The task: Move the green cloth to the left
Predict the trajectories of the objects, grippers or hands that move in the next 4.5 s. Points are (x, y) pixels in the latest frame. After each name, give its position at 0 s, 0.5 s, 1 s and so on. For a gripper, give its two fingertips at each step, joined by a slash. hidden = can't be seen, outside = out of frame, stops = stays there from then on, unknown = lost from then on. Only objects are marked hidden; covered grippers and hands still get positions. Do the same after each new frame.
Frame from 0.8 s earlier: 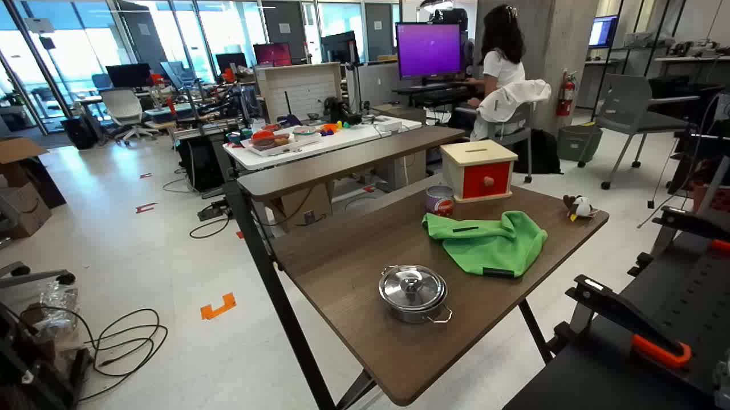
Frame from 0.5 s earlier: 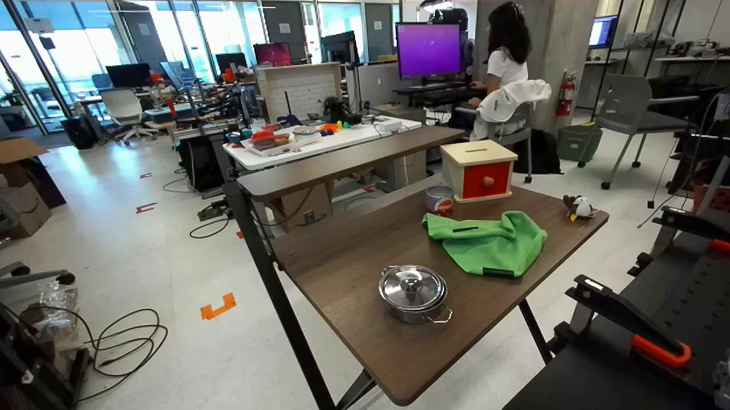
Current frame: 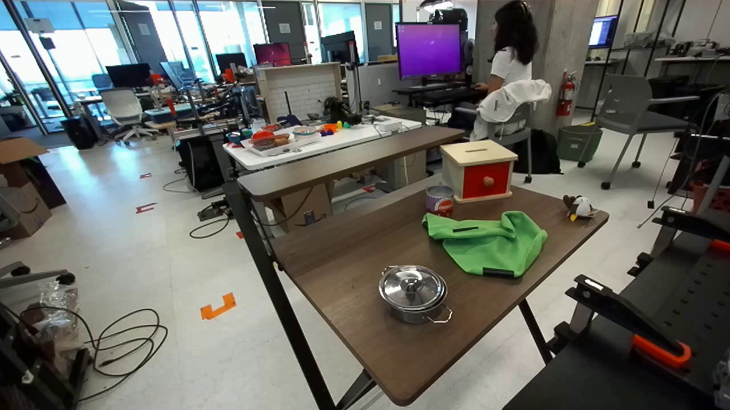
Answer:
green cloth: (488, 243) (488, 243) (488, 243) (488, 243) (488, 243) (475, 244) (439, 245) (401, 243) (382, 244) (371, 246)
gripper: outside (617, 36)/(581, 45) (576, 140)/(538, 152) (558, 190)/(522, 202) (543, 219)/(508, 233) (519, 239)/(485, 254) (481, 246)/(446, 260) (438, 248)/(402, 259) (420, 247)/(383, 258) (409, 243)/(371, 252)

